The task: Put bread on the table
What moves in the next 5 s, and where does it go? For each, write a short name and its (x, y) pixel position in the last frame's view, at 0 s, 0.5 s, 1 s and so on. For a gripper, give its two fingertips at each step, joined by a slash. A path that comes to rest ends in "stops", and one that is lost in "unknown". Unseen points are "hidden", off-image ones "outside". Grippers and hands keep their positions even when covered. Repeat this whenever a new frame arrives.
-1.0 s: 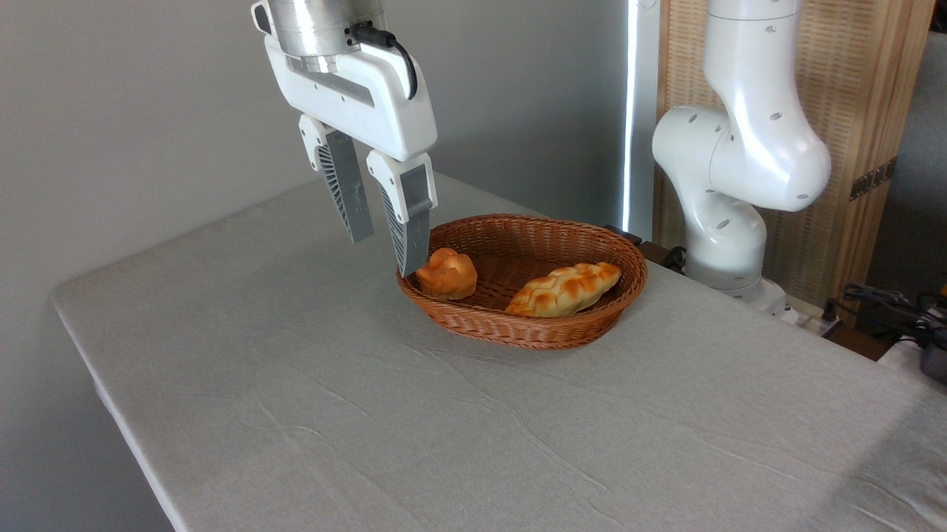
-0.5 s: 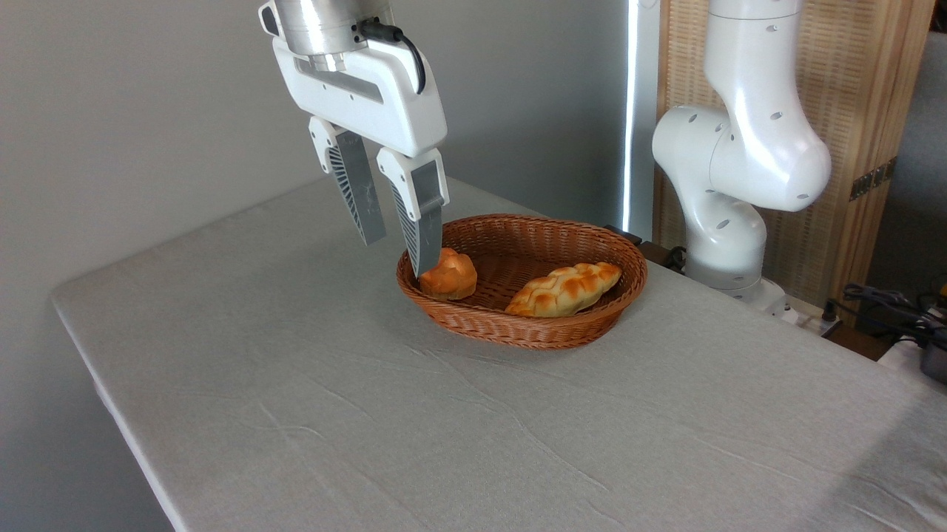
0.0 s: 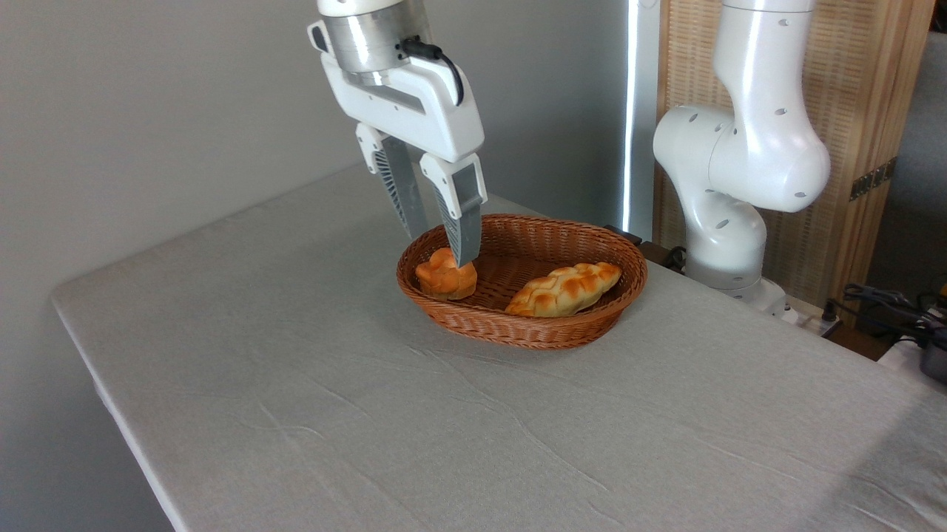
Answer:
round knotted bread roll: (445, 275) (445, 275) (445, 275) (445, 275) (445, 275) (445, 277) (445, 278) (444, 277) (444, 276) (451, 248) (426, 236)
robot gripper: (465, 266)/(417, 241) (459, 262)/(434, 242) (441, 257)/(426, 239) (456, 262)/(441, 244) (458, 273)/(442, 253) (457, 283)/(442, 262) (455, 287)/(440, 265) (453, 284)/(441, 267) (448, 276)/(444, 269) (454, 248)/(450, 241) (431, 232)/(428, 226)

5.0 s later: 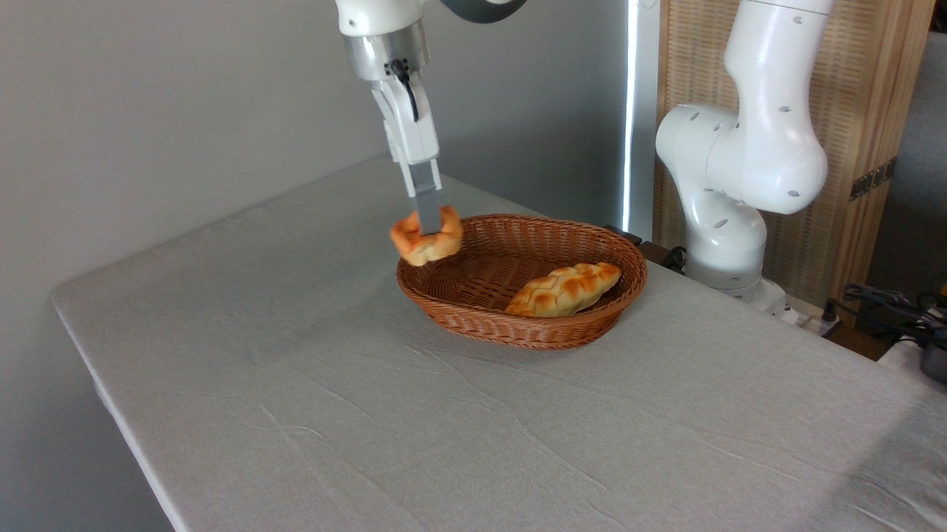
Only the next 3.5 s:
round knotted bread roll: (426, 236) (393, 274) (360, 312) (327, 350) stops
robot gripper: (431, 232)/(428, 226) (399, 270)/(396, 259) (367, 308)/(365, 292) (336, 346)/(333, 325) (368, 284)/(340, 248) (387, 261)/(348, 222) (398, 265)/(355, 230) (408, 269)/(363, 238)

